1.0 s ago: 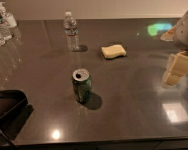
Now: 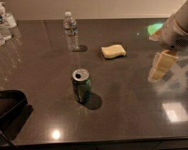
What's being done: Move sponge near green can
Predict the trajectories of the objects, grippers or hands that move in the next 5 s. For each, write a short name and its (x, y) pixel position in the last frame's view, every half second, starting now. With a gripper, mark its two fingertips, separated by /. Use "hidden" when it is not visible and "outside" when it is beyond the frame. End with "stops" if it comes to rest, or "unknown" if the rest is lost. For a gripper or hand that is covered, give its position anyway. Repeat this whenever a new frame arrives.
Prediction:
yellow sponge: (114, 52) (114, 52) (114, 52) (114, 52) (114, 52) (114, 52) (114, 52) (114, 52) (115, 51) (114, 48) (114, 47)
robot gripper: (152, 80)/(150, 38) (140, 76)/(140, 39) (130, 70)/(132, 38) (122, 68)/(126, 40) (117, 65)/(122, 40) (114, 63)/(118, 40) (112, 61)/(116, 39) (111, 58)/(114, 43) (112, 56)/(113, 47) (112, 53)/(112, 44) (112, 53)/(112, 43)

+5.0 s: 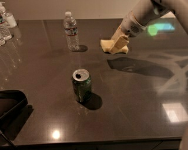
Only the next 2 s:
yellow sponge: (114, 47) (116, 57) (116, 69) (115, 76) (116, 82)
robot gripper: (112, 53)/(112, 43) (114, 64)/(113, 53) (115, 76)/(113, 64) (114, 84)/(112, 71) (116, 89)/(112, 76)

